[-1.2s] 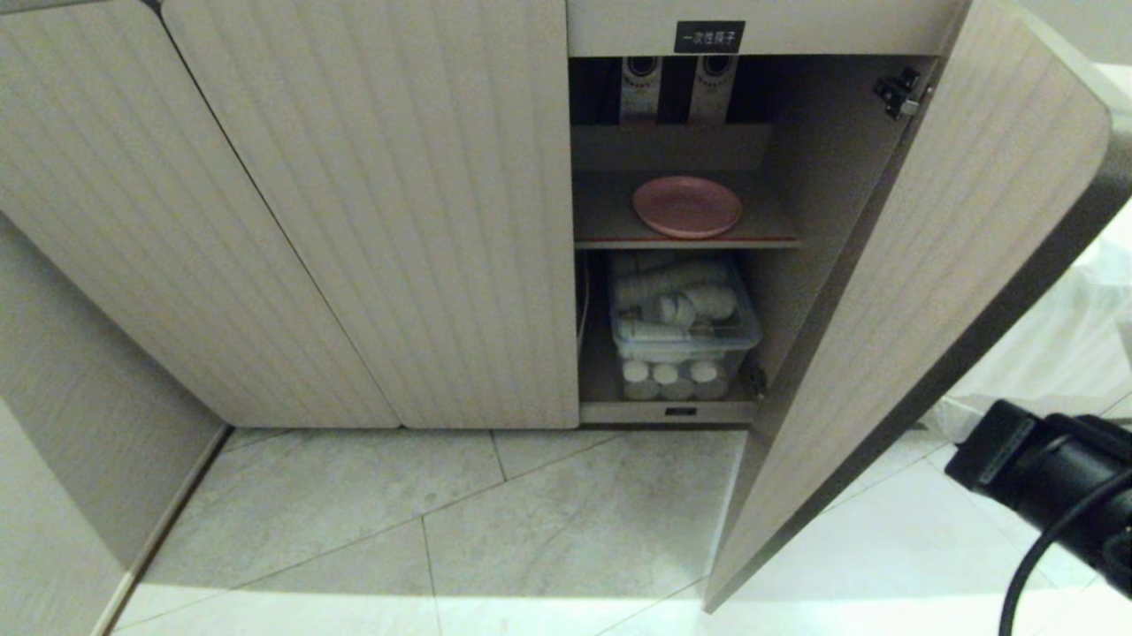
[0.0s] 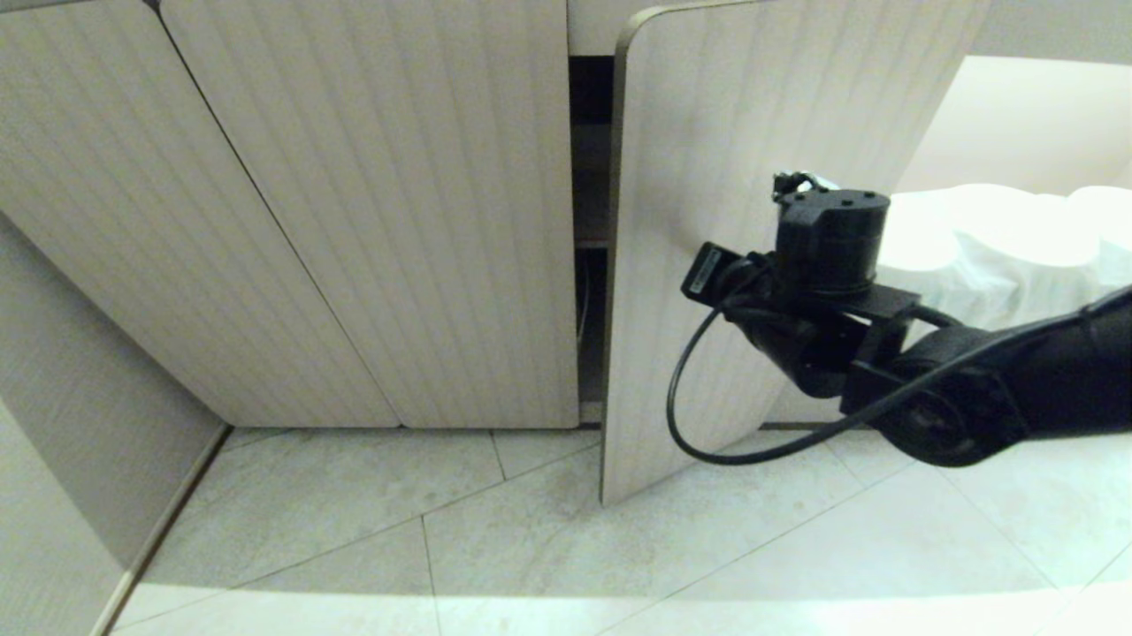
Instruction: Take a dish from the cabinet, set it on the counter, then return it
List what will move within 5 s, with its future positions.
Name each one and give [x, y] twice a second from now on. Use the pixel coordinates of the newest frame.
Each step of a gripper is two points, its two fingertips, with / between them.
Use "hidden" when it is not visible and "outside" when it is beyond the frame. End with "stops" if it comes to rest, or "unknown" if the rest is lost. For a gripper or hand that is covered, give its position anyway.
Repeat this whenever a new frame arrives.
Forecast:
ribbed beige cabinet door: [757, 221] [743, 205] [742, 200] [740, 197] stops
robot's right gripper: [709, 262]/[712, 263] [716, 242]/[718, 243] [756, 276]/[759, 277] [809, 296]/[812, 297] [907, 320]/[911, 321] [1015, 324]/[1019, 325] [1104, 379]/[1109, 381] outside outside outside outside

